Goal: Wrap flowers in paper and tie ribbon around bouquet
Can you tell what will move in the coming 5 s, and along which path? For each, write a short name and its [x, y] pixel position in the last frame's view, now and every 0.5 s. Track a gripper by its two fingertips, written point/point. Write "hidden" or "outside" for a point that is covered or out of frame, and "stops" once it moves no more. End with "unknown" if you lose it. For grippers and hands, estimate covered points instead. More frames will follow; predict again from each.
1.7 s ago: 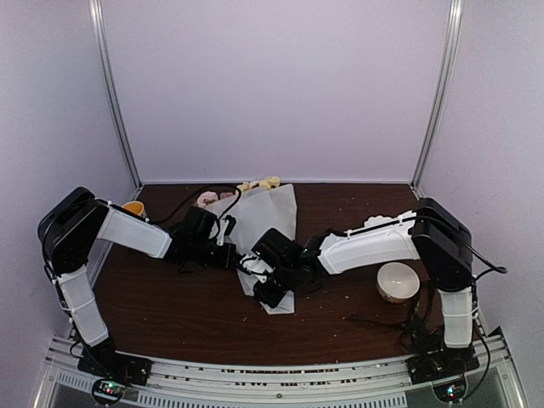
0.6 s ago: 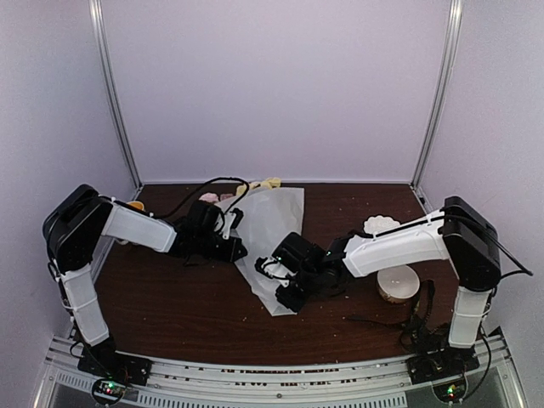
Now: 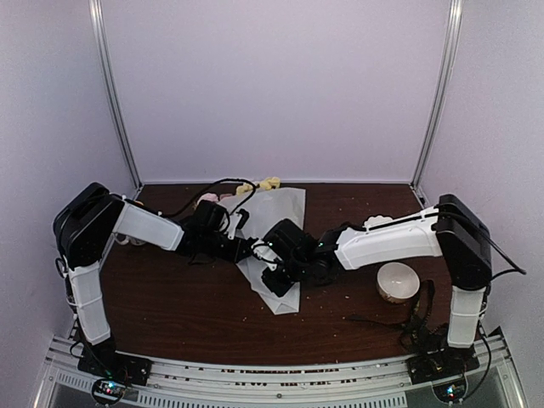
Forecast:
left gripper: [258, 241]/[257, 250] [234, 239]/[233, 244] [239, 224]/[238, 226] [241, 224]/[240, 228] [242, 224]/[241, 228] [233, 228]/[232, 232] [229, 234]/[227, 238] [226, 238]/[225, 241] [227, 237]/[226, 240] [232, 233]/[231, 237] [239, 228]/[239, 232]
right gripper: [263, 279]/[280, 297] [262, 286]/[280, 304] [262, 289]/[280, 306] [262, 289]/[280, 306] [262, 289]/[280, 306] [262, 289]/[280, 306] [253, 287]/[275, 300] [245, 290]/[267, 300] [249, 302]/[271, 313] [277, 305]/[303, 314] [287, 292]/[308, 301]

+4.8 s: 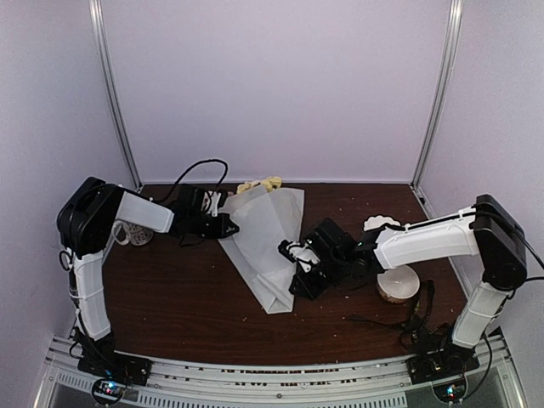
black ribbon with gold lettering: [414, 324] [414, 324] [414, 324] [414, 324] [414, 324] [414, 324] [414, 324] [412, 324] [408, 303] [380, 291] [323, 332]
right gripper: [290, 291]/[311, 299] [280, 296]/[302, 304] [271, 301]/[292, 309] [275, 301]/[294, 309] [288, 298]/[304, 307] [317, 304]/[333, 314] [344, 315]/[358, 328] [352, 320]/[359, 324] [424, 186]/[429, 186] [404, 97]/[408, 102] [218, 287]/[223, 290]

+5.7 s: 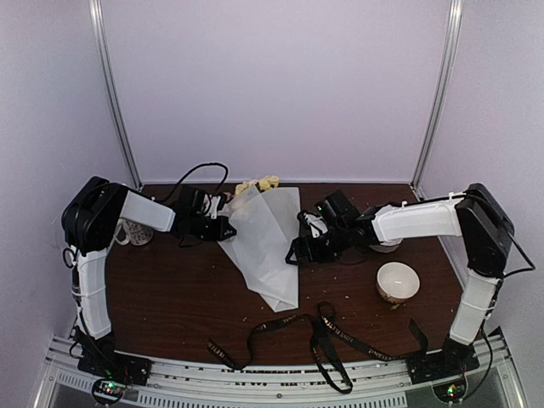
white wrapping paper: [265, 241] [264, 240] [260, 239] [259, 239] [258, 238] [257, 238] [257, 236] [256, 234] [254, 237] [251, 242] [252, 247]
black ribbon with gold lettering: [320, 339] [320, 339] [320, 339] [320, 339] [319, 339] [318, 339] [317, 340] [303, 330] [294, 311] [284, 298] [279, 291]
left gripper: [237, 230]/[236, 234] [237, 230]/[236, 234] [236, 229]/[235, 233] [235, 244]/[237, 247] [240, 334]/[253, 332] [239, 334]/[243, 333] [236, 333]/[240, 332] [230, 297]/[234, 295] [207, 265]/[210, 263] [187, 237]/[188, 239] [205, 218]/[205, 222]
right gripper: [286, 261]/[297, 264] [275, 264]/[279, 267] [276, 265]/[279, 267] [278, 266]/[280, 268] [280, 267]/[283, 269] [281, 267]/[283, 269] [281, 265]/[284, 267] [278, 261]/[281, 264] [273, 264]/[276, 267] [271, 270]/[274, 273] [272, 276]/[274, 279]

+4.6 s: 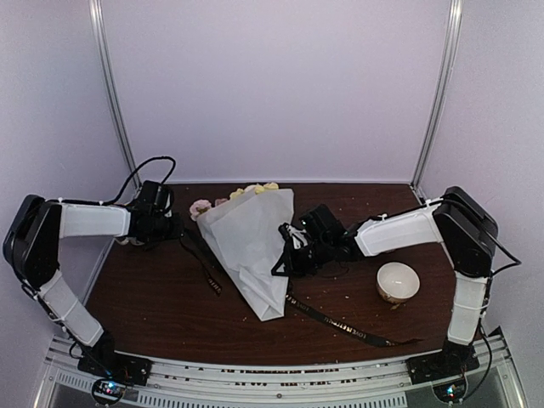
white wrapping paper: [251, 244] [252, 248] [254, 252] [255, 254] stops
black ribbon with gold lettering: [281, 295] [281, 291] [284, 294] [286, 296] [286, 296] [286, 296] [280, 291] [266, 275] [253, 262] stops
left gripper: [182, 229]/[183, 233] [226, 220]/[225, 224] [254, 237]/[252, 242] [248, 252]/[246, 258] [249, 252]/[246, 258] [249, 252]/[246, 258] [249, 251]/[244, 258] [248, 248]/[238, 261] [247, 244]/[233, 261] [247, 235]/[237, 248] [246, 225]/[240, 234]
right gripper: [271, 272]/[274, 275] [272, 278]/[275, 280] [277, 276]/[284, 281] [295, 283]/[309, 292] [339, 319]/[354, 331] [363, 338]/[373, 345] [356, 329]/[360, 331] [305, 277]/[309, 281] [261, 231]/[264, 236] [256, 221]/[259, 225] [252, 210]/[255, 214]

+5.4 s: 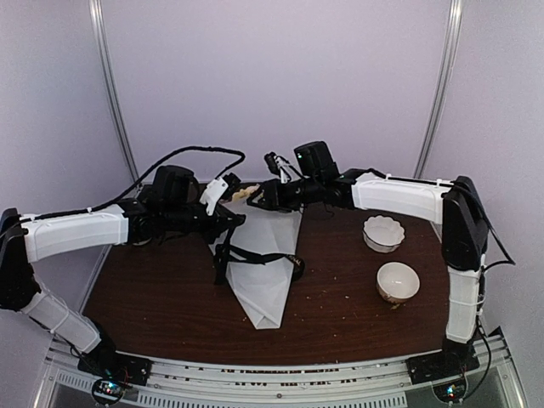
left gripper: [246, 217]/[244, 222] [249, 215]/[247, 220] [249, 215]/[248, 220] [245, 216]/[241, 223] [224, 230]/[209, 244] [222, 249]/[211, 260] [216, 243]/[210, 251] [216, 223]/[213, 228] [193, 228]/[192, 233] [190, 220]/[187, 228] [194, 229]/[182, 254]
right gripper: [247, 201]/[251, 205] [227, 245]/[237, 257] [222, 247]/[227, 255] [235, 242]/[238, 248] [258, 225]/[261, 231] [258, 217]/[261, 223] [262, 212]/[265, 219] [269, 234]/[272, 240] [272, 247]/[275, 253] [271, 246]/[274, 252] [268, 240]/[271, 246]

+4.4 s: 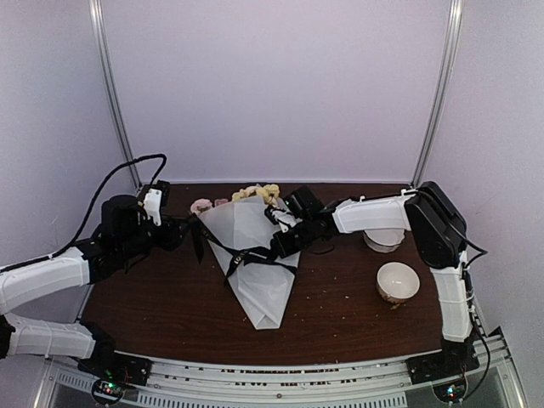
black ribbon with gold lettering: [243, 253] [250, 262] [248, 264] [247, 264] [249, 263] [251, 265] [253, 267] stops
left gripper: [192, 220]/[190, 224] [187, 225]/[177, 251] [233, 251]/[215, 268] [252, 266]/[235, 278] [252, 270]/[240, 280] [252, 263]/[243, 270] [252, 257]/[246, 262] [254, 252]/[248, 257] stops
right gripper: [271, 247]/[275, 253] [268, 241]/[272, 247] [266, 234]/[269, 240] [265, 220]/[269, 226] [270, 210]/[273, 216] [272, 226]/[276, 232] [281, 239]/[288, 245] [296, 245]/[306, 252] [294, 266]/[305, 276] [278, 276]/[290, 287] [277, 276]/[286, 286]

